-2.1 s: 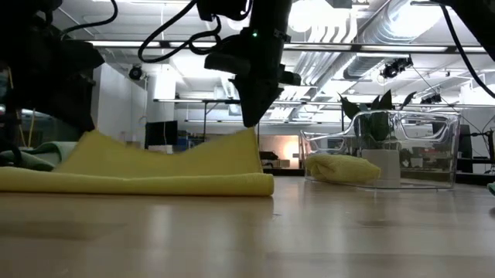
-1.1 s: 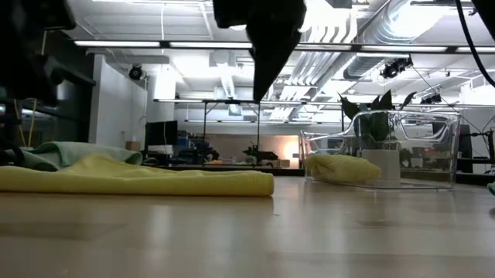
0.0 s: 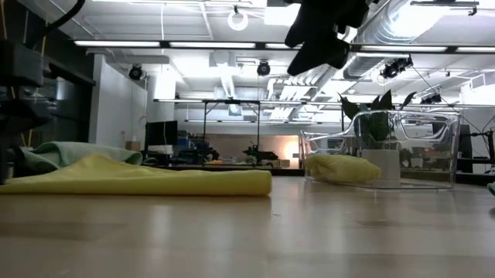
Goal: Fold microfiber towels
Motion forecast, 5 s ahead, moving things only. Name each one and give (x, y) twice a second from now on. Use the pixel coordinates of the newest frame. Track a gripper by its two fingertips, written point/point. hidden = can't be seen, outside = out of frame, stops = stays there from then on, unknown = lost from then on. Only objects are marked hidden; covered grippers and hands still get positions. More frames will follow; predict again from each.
yellow microfiber towel: (133, 181) (105, 182) (91, 183) (91, 183) (92, 184) (94, 185) (94, 185) (94, 185) (91, 186) (84, 187) (86, 186)
robot's left gripper: outside outside outside (79, 116)/(74, 112) (45, 174)/(45, 174) (36, 183)/(36, 183) (36, 183)/(36, 183) (32, 185)/(32, 185) (25, 180)/(25, 180) (55, 150)/(55, 150) (131, 172)/(131, 172)
robot's right gripper: (287, 48)/(290, 73) (276, 50)/(282, 74) (268, 51)/(275, 75) (219, 119)/(238, 141) (212, 165)/(234, 183) (198, 165)/(218, 185) (176, 137)/(189, 158) (183, 88)/(193, 109) (222, 105)/(238, 123) (210, 149)/(231, 167) (202, 164)/(223, 184)

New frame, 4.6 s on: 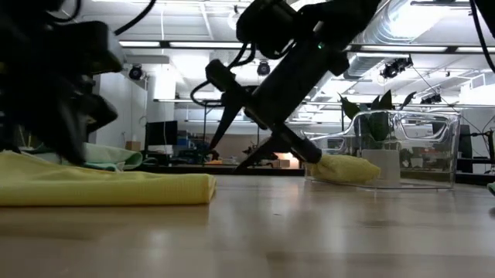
yellow microfiber towel: (82, 187) (87, 186) (92, 185) stops
robot's left gripper: (79, 146)/(79, 146) (135, 179)/(135, 179) (140, 187)/(140, 187) stops
robot's right gripper: (209, 155)/(230, 173) (201, 169)/(222, 188) (184, 160)/(202, 182) (175, 116)/(184, 137) (227, 130)/(248, 148) (203, 169)/(225, 189) (187, 136)/(204, 158) (200, 89)/(215, 111) (223, 155)/(245, 172) (210, 172)/(232, 190) (196, 165)/(216, 186)

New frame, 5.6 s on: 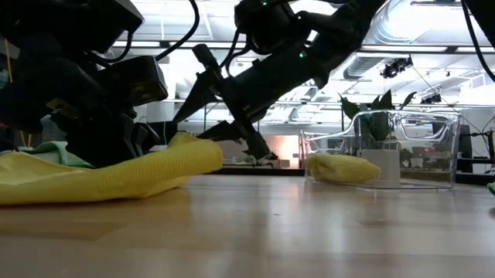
yellow microfiber towel: (90, 181) (91, 188) (91, 188) (91, 188) (86, 191) (79, 195) (76, 197) (76, 197) (79, 197) (90, 195) (90, 195)
robot's left gripper: (138, 189)/(138, 189) (138, 189)/(138, 189) (144, 176)/(144, 176) (181, 139)/(181, 139) (178, 191)/(178, 191) (149, 196)/(149, 196) (146, 194)/(146, 194) (146, 194)/(146, 194) (148, 193)/(148, 193) (173, 183)/(173, 183) (171, 183)/(171, 183)
robot's right gripper: (176, 123)/(187, 144) (189, 131)/(200, 150) (221, 126)/(237, 140) (226, 76)/(240, 92) (216, 116)/(232, 133) (224, 141)/(246, 161) (199, 169)/(227, 195) (161, 130)/(180, 158) (195, 62)/(211, 90) (255, 136)/(278, 157) (206, 169)/(231, 194)

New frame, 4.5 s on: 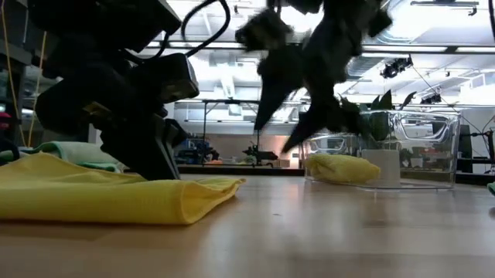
robot's left gripper: (173, 183)/(173, 183) (171, 183)/(171, 183) (171, 183)/(171, 183) (170, 183)/(170, 183) (174, 183)/(174, 183) (175, 183)/(175, 183) (175, 182)/(175, 182) (182, 180)/(182, 180) (208, 167)/(208, 167) (189, 109)/(189, 109) outside
robot's right gripper: (255, 136)/(278, 157) (206, 169)/(231, 194) (172, 123)/(190, 152) (167, 114)/(184, 145) (168, 114)/(183, 142) (176, 120)/(191, 147) (193, 133)/(211, 158) (222, 117)/(239, 138) (251, 99)/(265, 117) (253, 71)/(264, 89) (248, 62)/(260, 82)

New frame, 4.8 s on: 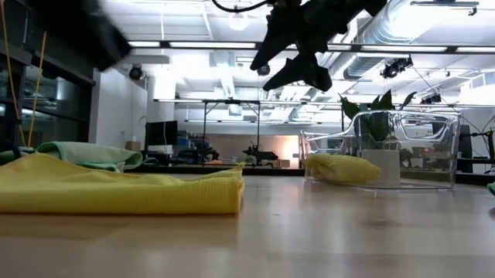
yellow microfiber towel: (97, 191) (97, 190) (96, 190) (95, 190) (96, 190) (96, 190) (96, 190) (96, 190) (96, 190) (115, 190) (147, 190)
robot's left gripper: (110, 49)/(110, 49) outside outside outside outside outside outside outside outside outside outside
robot's right gripper: (252, 70)/(263, 89) (245, 56)/(256, 77) (243, 57)/(256, 77) (248, 62)/(260, 82) (249, 51)/(255, 71) (250, 46)/(244, 67) (234, 143)/(218, 150) (229, 182)/(220, 181) (234, 214)/(224, 207) (243, 220)/(237, 216) (283, 234)/(283, 234)

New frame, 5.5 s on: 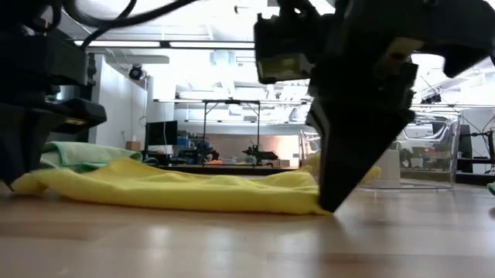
yellow microfiber towel: (179, 191) (170, 190) (160, 189) (150, 188) stops
robot's left gripper: (18, 173)/(18, 173) outside outside outside outside stops
robot's right gripper: (342, 231)/(342, 231) (369, 230)/(369, 230) (372, 214)/(372, 214) (410, 200)/(410, 200) (349, 169)/(349, 169) (343, 160)/(336, 164) (353, 156)/(324, 165) (355, 157)/(321, 163) (356, 158)/(320, 162) (345, 169)/(308, 167) (328, 212)/(295, 200)

